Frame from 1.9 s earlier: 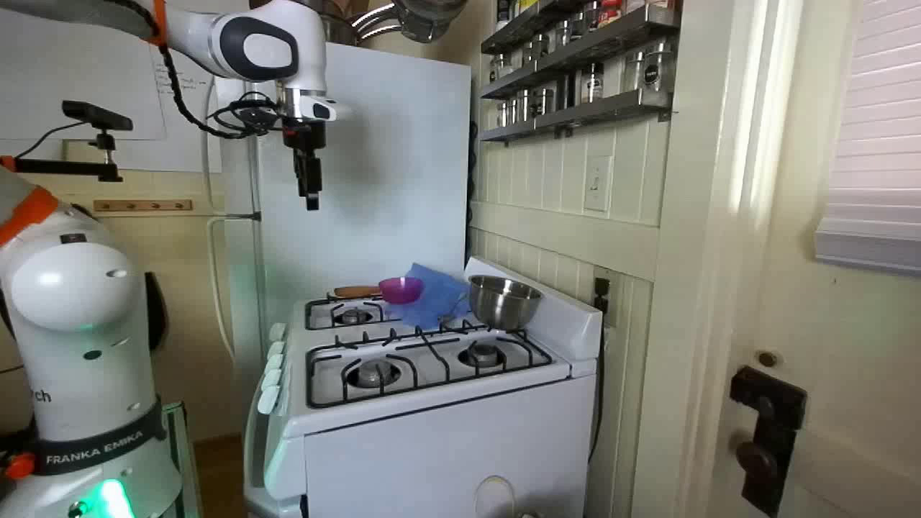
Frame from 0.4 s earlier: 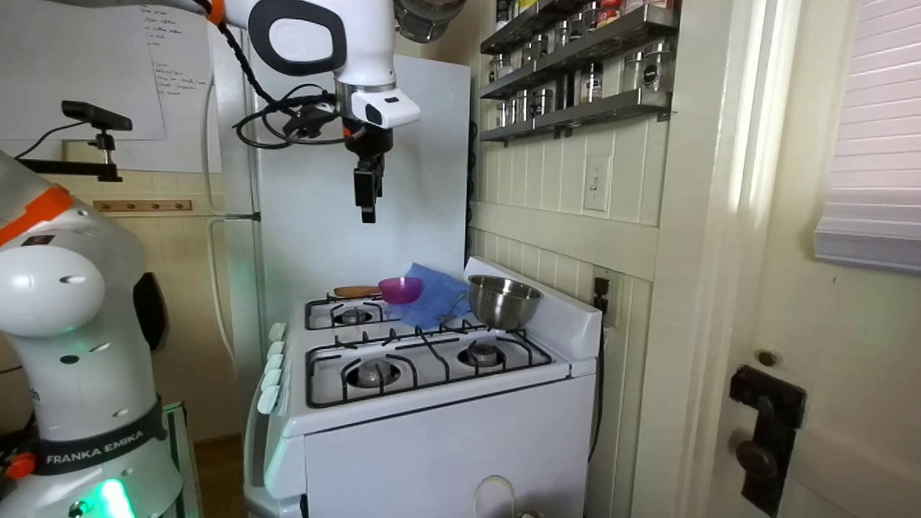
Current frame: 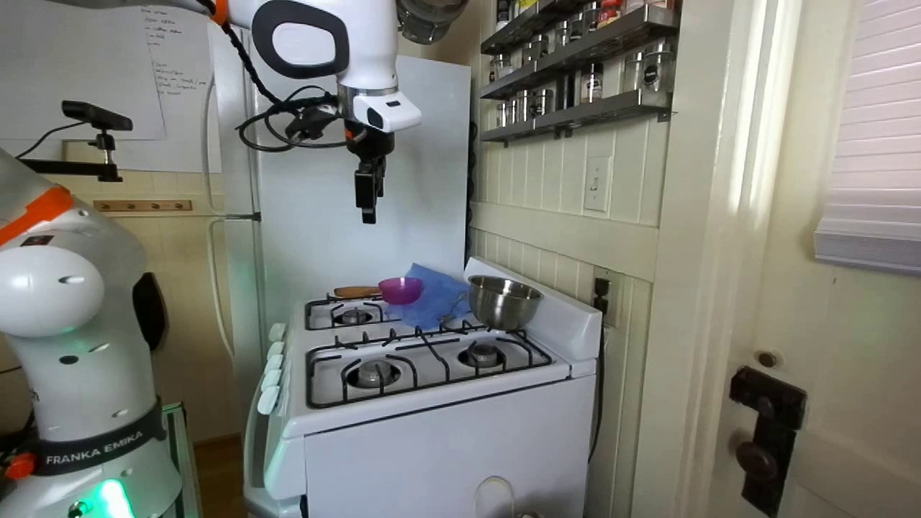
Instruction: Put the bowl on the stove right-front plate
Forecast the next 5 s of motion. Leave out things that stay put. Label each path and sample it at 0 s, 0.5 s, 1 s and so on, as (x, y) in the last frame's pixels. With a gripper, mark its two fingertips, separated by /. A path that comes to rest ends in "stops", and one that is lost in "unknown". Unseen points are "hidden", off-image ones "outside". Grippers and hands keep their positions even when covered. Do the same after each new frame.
gripper: (371, 224)/(378, 199) (402, 234)/(415, 205) (417, 238)/(431, 210) (417, 238)/(431, 210) (440, 243)/(454, 217) (475, 268)/(485, 246) (483, 259)/(491, 236) (489, 257)/(500, 236) (478, 267)/(491, 249) (471, 277)/(485, 259) (471, 277)/(485, 258)

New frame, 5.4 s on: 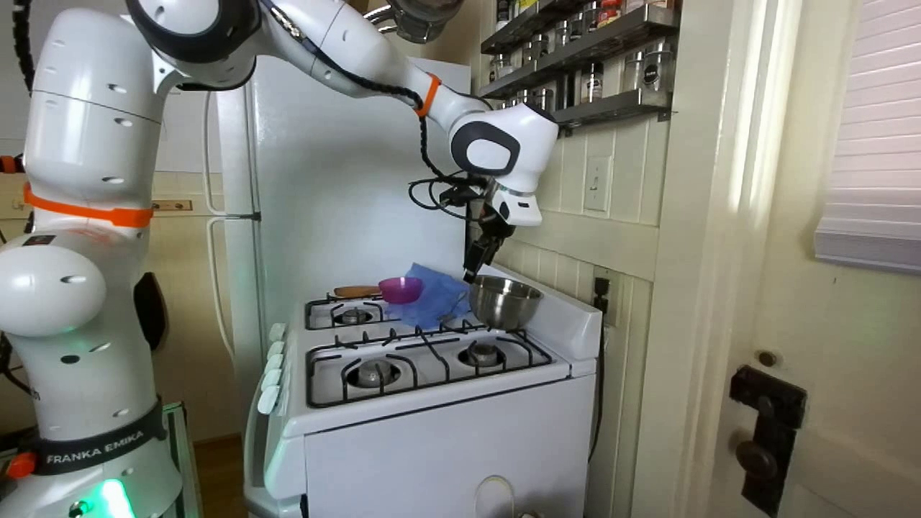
stainless steel bowl: (504, 302) (504, 302) (504, 302) (500, 301) (487, 303) (466, 299) (445, 292) (412, 288) (378, 283) (372, 290) (378, 305)
gripper: (468, 282)/(484, 265) (476, 303)/(495, 289) (489, 309)/(498, 302) (487, 307)/(489, 305) (468, 308)/(470, 307) (443, 316)/(445, 315) (418, 305)/(420, 303) (371, 295)/(373, 293) (341, 290)/(344, 289) (331, 294)/(334, 293) (336, 303)/(339, 302)

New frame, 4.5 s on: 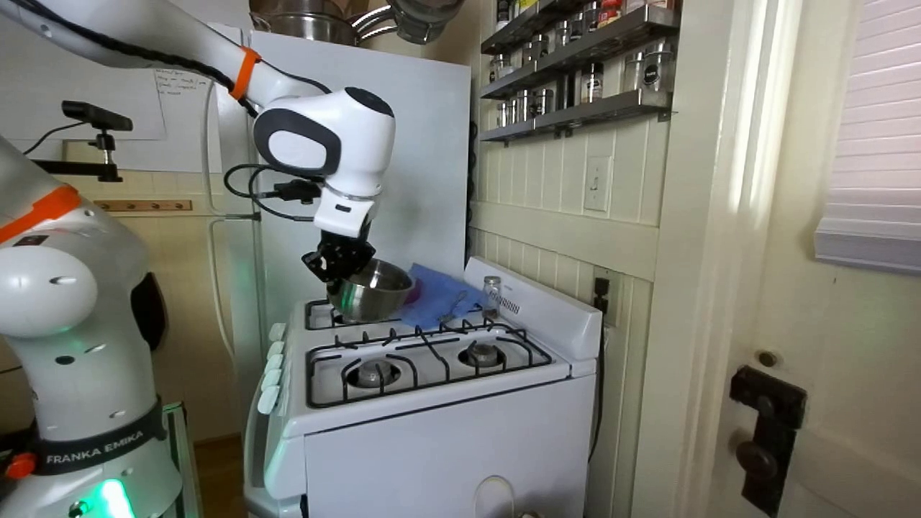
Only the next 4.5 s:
stainless steel bowl: (371, 289) (378, 304) (383, 309) (386, 312) (389, 313) (389, 314) (379, 315) stops
gripper: (332, 294)/(335, 293) (335, 302)/(338, 302) (341, 304)/(344, 304) (346, 301)/(349, 302) (356, 299)/(358, 299) (352, 297)/(355, 298) (341, 297)/(356, 302) (331, 293)/(366, 304) (333, 287)/(376, 293) (321, 266)/(367, 263)

